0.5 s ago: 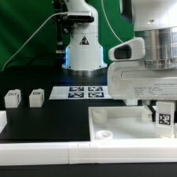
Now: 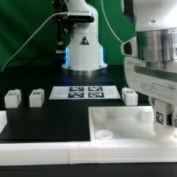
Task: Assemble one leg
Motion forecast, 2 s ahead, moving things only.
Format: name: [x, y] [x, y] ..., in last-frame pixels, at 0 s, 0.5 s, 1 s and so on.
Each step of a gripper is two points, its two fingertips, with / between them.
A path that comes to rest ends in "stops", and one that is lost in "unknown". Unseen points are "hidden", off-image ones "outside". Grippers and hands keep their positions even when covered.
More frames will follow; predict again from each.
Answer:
gripper: [162, 120]/[173, 124] [167, 120]/[168, 126] [165, 120]/[164, 127] [168, 107]/[169, 119] [173, 100]/[175, 110]

